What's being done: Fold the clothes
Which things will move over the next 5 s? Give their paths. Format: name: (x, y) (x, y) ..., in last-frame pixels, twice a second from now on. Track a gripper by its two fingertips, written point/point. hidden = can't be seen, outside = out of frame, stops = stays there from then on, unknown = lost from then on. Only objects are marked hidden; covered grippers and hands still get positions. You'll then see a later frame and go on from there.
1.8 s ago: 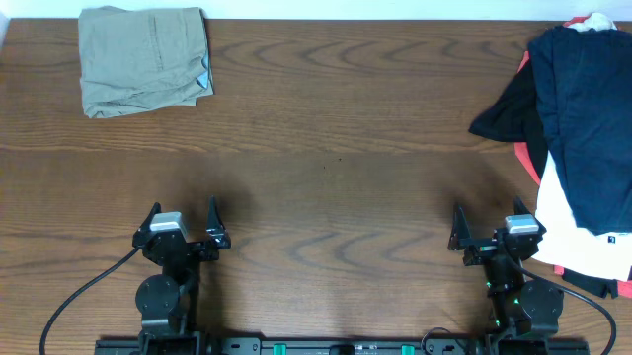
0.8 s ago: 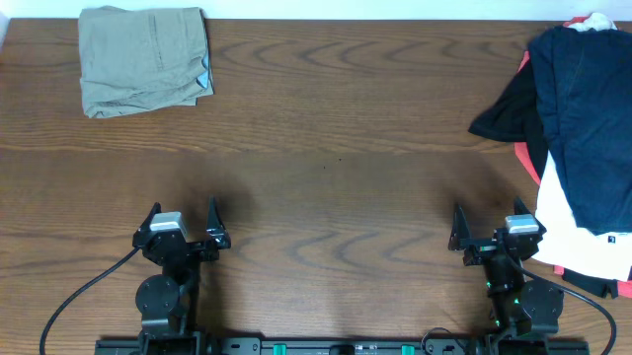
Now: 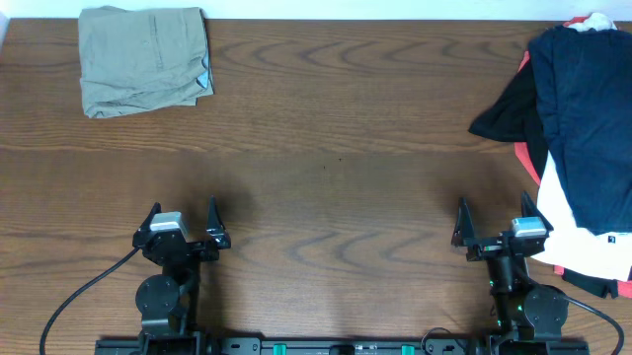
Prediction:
left gripper: (157, 203)/(212, 196) (157, 203)/(212, 196) (157, 203)/(212, 196) (152, 202)/(210, 193) (145, 193)/(206, 182) (151, 171)/(211, 163) (157, 150)/(216, 144) (153, 137)/(212, 130) (152, 126)/(210, 119) (157, 123)/(215, 117) (158, 120)/(215, 114)
right gripper: (462, 197)/(524, 192) (462, 197)/(525, 191) (464, 195)/(528, 189) (465, 193)/(530, 186) (463, 177)/(526, 170) (450, 143)/(509, 135) (442, 120)/(497, 112) (452, 116)/(506, 111) (460, 112)/(513, 110) (515, 109)/(564, 113) (552, 123)/(589, 112)

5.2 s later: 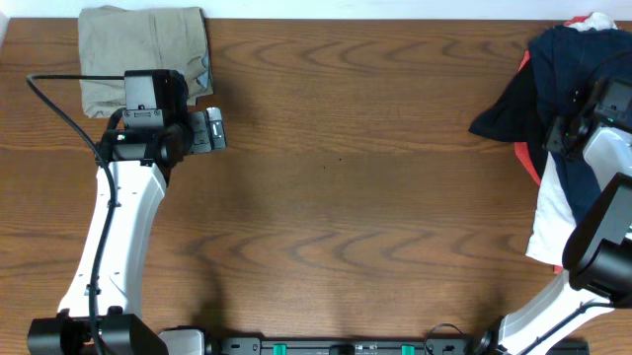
navy blue shorts: (589, 126) (589, 126) (588, 125) (555, 128) (466, 149) (384, 179) (385, 179) (385, 179) (385, 179) (335, 179) (293, 183)
left gripper: (158, 119)/(215, 113) (158, 119)/(215, 113) (158, 118)/(215, 112) (148, 118)/(204, 110) (128, 122)/(184, 111) (137, 116)/(192, 107) (226, 76)/(275, 85) (268, 80)/(287, 106) (279, 93)/(282, 106) (218, 120)/(220, 130) (164, 148)/(167, 160)
right gripper: (551, 134)/(583, 110) (561, 140)/(585, 114) (562, 132)/(578, 118) (505, 112)/(515, 106) (384, 106)/(397, 92) (348, 114)/(367, 83) (443, 80)/(471, 52) (447, 84)/(476, 58) (447, 85)/(477, 59) (430, 89)/(458, 60) (399, 110)/(417, 78)

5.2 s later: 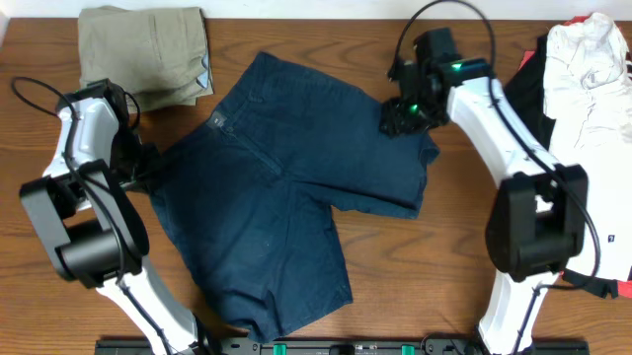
navy blue shorts: (282, 185) (282, 185) (282, 185) (299, 178) (337, 157) (345, 153) stops
left gripper: (150, 158)/(154, 173) (106, 114)/(146, 116) (107, 101)/(159, 90) (123, 96)/(178, 86) (138, 92)/(193, 85) (137, 95)/(192, 93) (175, 120)/(209, 139) (217, 144)/(233, 176) (237, 156)/(246, 182) (236, 163)/(239, 178) (234, 163)/(236, 174)
right gripper: (383, 124)/(395, 91) (372, 148)/(378, 116) (372, 153)/(376, 132) (392, 122)/(395, 111) (415, 83)/(419, 73) (425, 61)/(448, 43) (402, 103)/(420, 75) (379, 146)/(389, 110) (373, 161)/(380, 123) (371, 167)/(377, 129) (375, 177)/(381, 138)

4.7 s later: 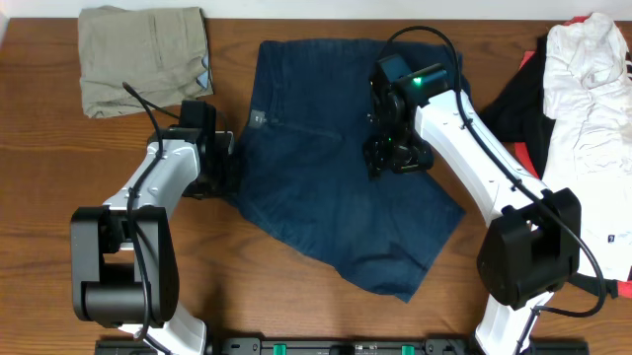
navy blue shorts: (345, 152) (345, 149) (345, 149) (345, 149) (344, 153) (346, 112) (341, 140) (334, 138) (320, 132) stops
left gripper: (235, 166)/(237, 177) (234, 162)/(236, 173) (234, 162)/(236, 173) (234, 162)/(236, 173) (232, 166)/(234, 177) (225, 136)/(229, 146) (213, 170)/(217, 179) (220, 145)/(224, 154) (221, 117)/(228, 124) (210, 104)/(227, 110) (196, 115)/(219, 123)
right gripper: (369, 168)/(375, 130) (379, 183)/(385, 144) (380, 225)/(383, 192) (381, 266)/(382, 239) (390, 273)/(391, 262) (467, 166)/(471, 156) (496, 144)/(500, 134) (443, 90)/(448, 80) (409, 79)/(413, 69) (399, 83)/(407, 67) (383, 103)/(400, 75)

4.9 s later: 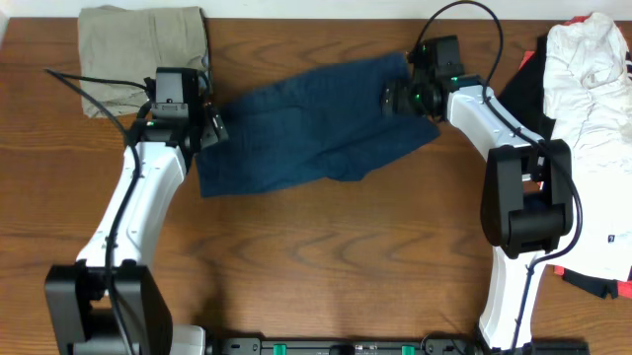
navy blue shorts: (316, 128) (316, 128) (313, 130) (313, 136) (321, 145) (324, 146) (324, 146) (327, 149) (318, 154) (298, 159) (294, 157)
left gripper: (196, 114)/(219, 122) (196, 117)/(220, 126) (197, 119)/(222, 131) (201, 121)/(227, 137) (209, 114)/(236, 139) (206, 115)/(225, 144) (213, 124)/(227, 150) (220, 137)/(227, 154) (213, 144)/(216, 155) (202, 134)/(205, 144) (212, 113)/(215, 123)
right gripper: (385, 102)/(403, 75) (372, 108)/(387, 76) (358, 129)/(369, 98) (354, 158)/(361, 130) (361, 179)/(367, 149) (381, 148)/(394, 112) (390, 135)/(407, 98) (397, 123)/(412, 90) (396, 108)/(410, 78) (384, 108)/(399, 78) (378, 130)/(385, 100)

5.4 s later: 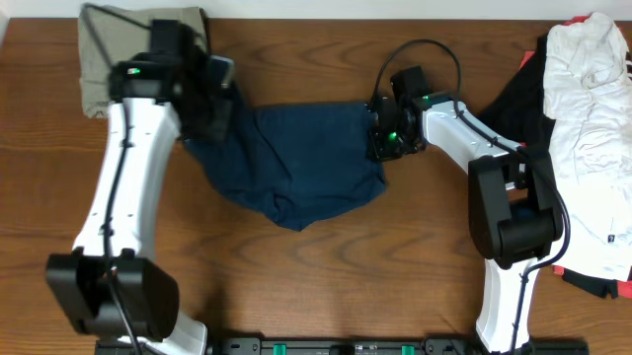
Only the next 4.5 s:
navy blue shorts: (290, 155) (312, 157) (321, 158) (322, 158) (322, 159) (322, 159) (316, 159) (280, 127) (274, 120) (276, 121)
left gripper: (220, 97)/(223, 106) (305, 104)/(308, 114) (342, 111)/(344, 121) (365, 115)/(367, 135) (385, 119)/(386, 153) (375, 146)/(370, 177) (354, 163)/(341, 190) (309, 142)/(298, 167) (304, 112)/(309, 134) (311, 81)/(335, 101)
right gripper: (372, 148)/(373, 118) (372, 148)/(373, 118) (372, 148)/(373, 118) (389, 122)/(402, 91) (411, 89)/(440, 58) (446, 69)/(486, 47) (448, 77)/(486, 54) (450, 80)/(487, 56) (449, 82)/(487, 58) (448, 84)/(485, 60)

